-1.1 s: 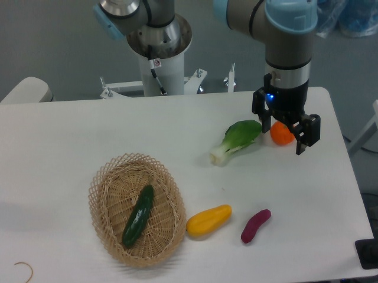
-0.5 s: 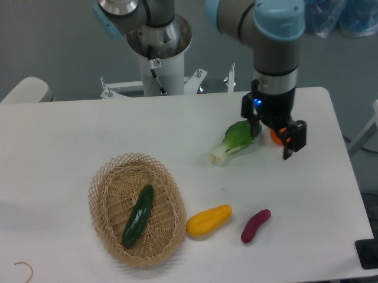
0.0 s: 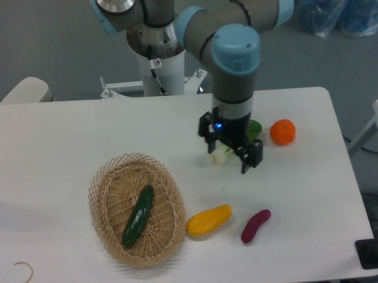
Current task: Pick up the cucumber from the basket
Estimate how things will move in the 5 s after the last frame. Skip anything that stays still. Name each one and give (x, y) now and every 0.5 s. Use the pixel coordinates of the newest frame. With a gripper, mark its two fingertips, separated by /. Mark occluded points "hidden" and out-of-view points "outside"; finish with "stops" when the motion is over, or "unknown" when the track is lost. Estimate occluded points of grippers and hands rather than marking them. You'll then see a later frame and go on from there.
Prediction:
dark green cucumber: (138, 216) (138, 216) (138, 216) (138, 216) (138, 216) (138, 216) (138, 216) (138, 217) (138, 217) (139, 218) (165, 217)
gripper: (243, 170)/(212, 152) (197, 181)/(164, 170) (163, 199)/(131, 191) (154, 208)/(124, 198) (155, 214)/(125, 204) (152, 215)/(129, 208) (152, 215)/(129, 208) (151, 215)/(130, 208) (148, 215)/(133, 210) (150, 215)/(135, 210) (170, 216)/(156, 209)

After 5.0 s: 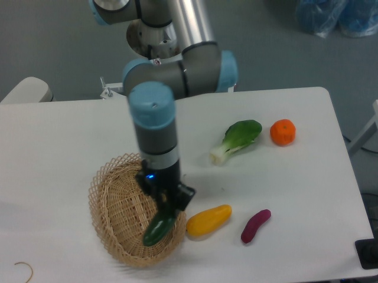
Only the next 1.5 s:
dark green cucumber: (165, 217) (227, 199) (264, 183) (271, 178)
gripper: (170, 216)/(156, 209) (238, 200)/(223, 194) (280, 179)/(266, 172) (281, 179)/(266, 172)

